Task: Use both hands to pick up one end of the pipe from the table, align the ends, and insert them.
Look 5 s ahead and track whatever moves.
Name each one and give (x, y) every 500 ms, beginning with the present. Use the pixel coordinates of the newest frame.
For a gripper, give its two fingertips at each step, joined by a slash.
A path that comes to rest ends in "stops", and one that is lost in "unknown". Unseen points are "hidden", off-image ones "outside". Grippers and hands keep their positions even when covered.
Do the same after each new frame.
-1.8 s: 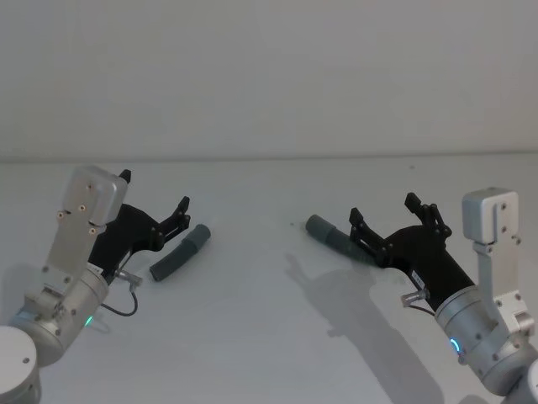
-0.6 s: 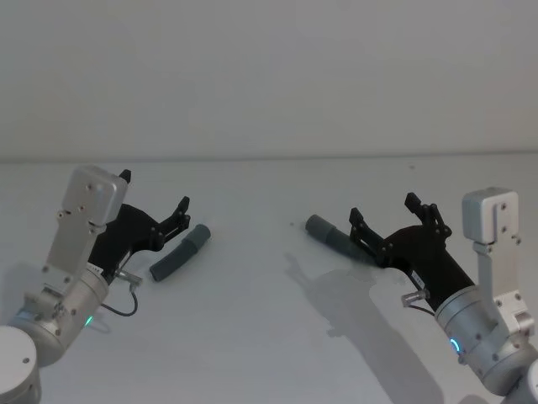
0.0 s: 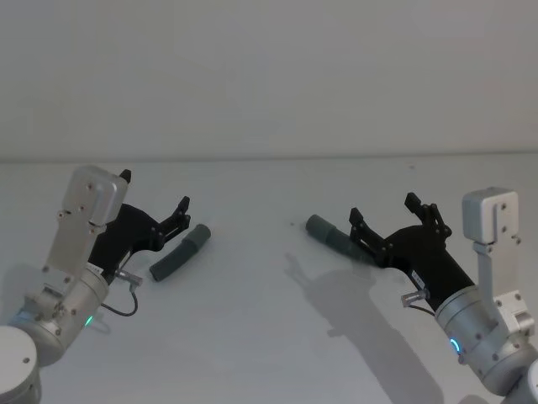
robot's left gripper: (130, 173)/(185, 200) (139, 165)/(193, 191) (163, 165)/(211, 193) (163, 183)/(206, 210) (164, 200)/(207, 225) (169, 218)/(210, 243) (168, 229)/(209, 253) (167, 232)/(207, 257) (168, 235)/(207, 261) (169, 237)/(207, 262) (178, 242)/(200, 257)

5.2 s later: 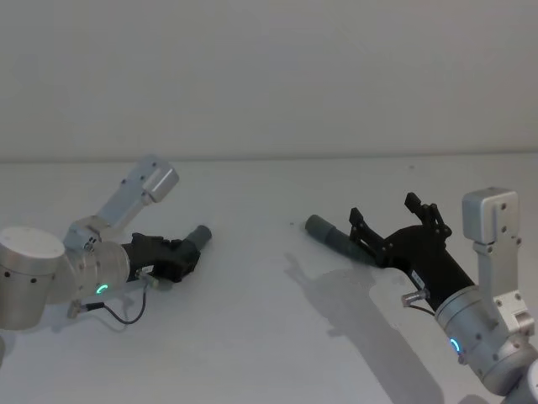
gray pipe with white connector: (186, 251) (187, 251) (196, 245) (214, 239) (229, 241) (235, 248) (240, 255) (245, 261) stops
robot's left gripper: (181, 245)/(195, 255) (182, 246)/(194, 254) (194, 239)/(205, 249) (217, 230)/(226, 242) (236, 231)/(242, 246) (251, 242)/(253, 260) (254, 250)/(254, 269) (254, 253)/(254, 272) stops
robot's right gripper: (354, 211)/(408, 195) (354, 211)/(408, 195) (354, 211)/(408, 195) (354, 211)/(408, 195) (354, 212)/(409, 195) (365, 220)/(418, 196) (371, 226)/(422, 199) (341, 229)/(386, 201) (315, 231)/(353, 204) (316, 238)/(351, 205) (330, 250)/(358, 209)

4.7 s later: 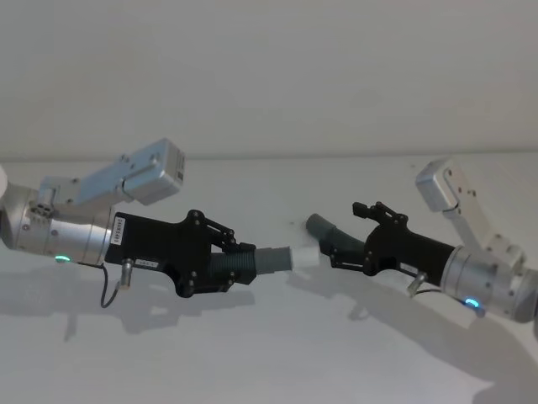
robot's right gripper: (321, 243)/(353, 206) (336, 251)/(361, 210) (332, 250)/(359, 212) (322, 242)/(351, 208) (319, 240)/(346, 210) (319, 240)/(346, 212) (319, 246)/(345, 217) (320, 250)/(345, 221) (321, 249)/(343, 223) (327, 242)/(337, 230) (330, 240)/(336, 233)

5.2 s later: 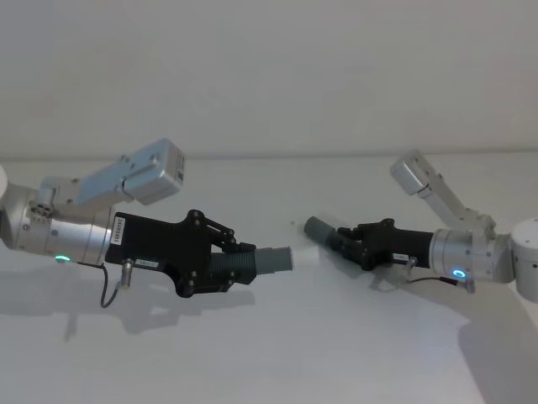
gray pipe with wide socket: (346, 245) (367, 240) (403, 237) (397, 239) (391, 241) (385, 243) (380, 246) (378, 250) stops
robot's right gripper: (332, 240)/(338, 233) (353, 239)/(358, 229) (390, 237)/(393, 224) (392, 235)/(392, 221) (379, 248)/(376, 232) (372, 250)/(368, 234) (368, 256)/(364, 239) (365, 259)/(360, 243) (363, 259)/(359, 243) stops

